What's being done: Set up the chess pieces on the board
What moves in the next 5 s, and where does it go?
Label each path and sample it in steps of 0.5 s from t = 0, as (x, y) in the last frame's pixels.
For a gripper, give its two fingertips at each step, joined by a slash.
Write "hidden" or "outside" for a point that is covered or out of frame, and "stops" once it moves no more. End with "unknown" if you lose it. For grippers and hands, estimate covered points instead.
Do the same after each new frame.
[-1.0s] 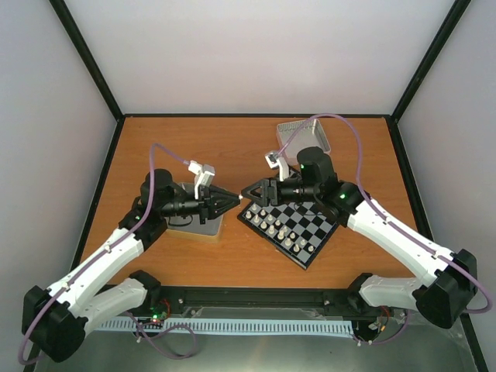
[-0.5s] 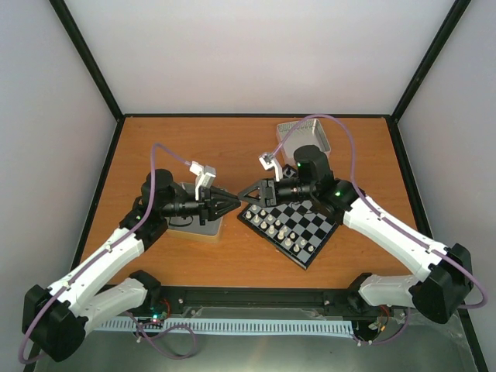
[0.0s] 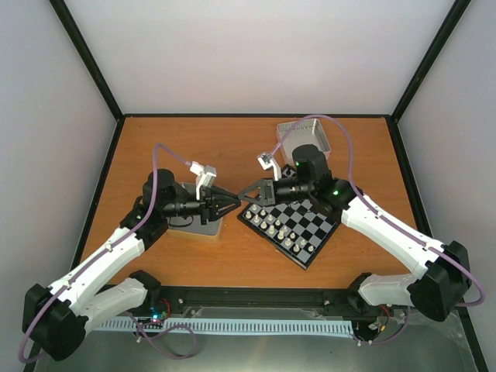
white chess piece: (239, 197) hidden hidden hidden hidden hidden hidden hidden (305, 255) stops
left gripper: (241, 204)/(238, 198) (228, 188)/(213, 181) (217, 182)/(197, 176) (206, 176)/(181, 172) (203, 174)/(177, 170) (205, 174)/(180, 170) (206, 175)/(181, 171) (204, 175)/(179, 171) (186, 170)/(155, 168) (141, 173)/(106, 176) (119, 180)/(83, 185)
right gripper: (239, 197)/(239, 194) (272, 201)/(275, 198) (285, 222)/(288, 219) (298, 242)/(302, 239) (301, 254)/(306, 252) (301, 255)/(306, 253) (301, 255)/(307, 253) (302, 246)/(311, 242) (316, 205)/(336, 200) (360, 182)/(399, 181) (397, 184)/(440, 191)

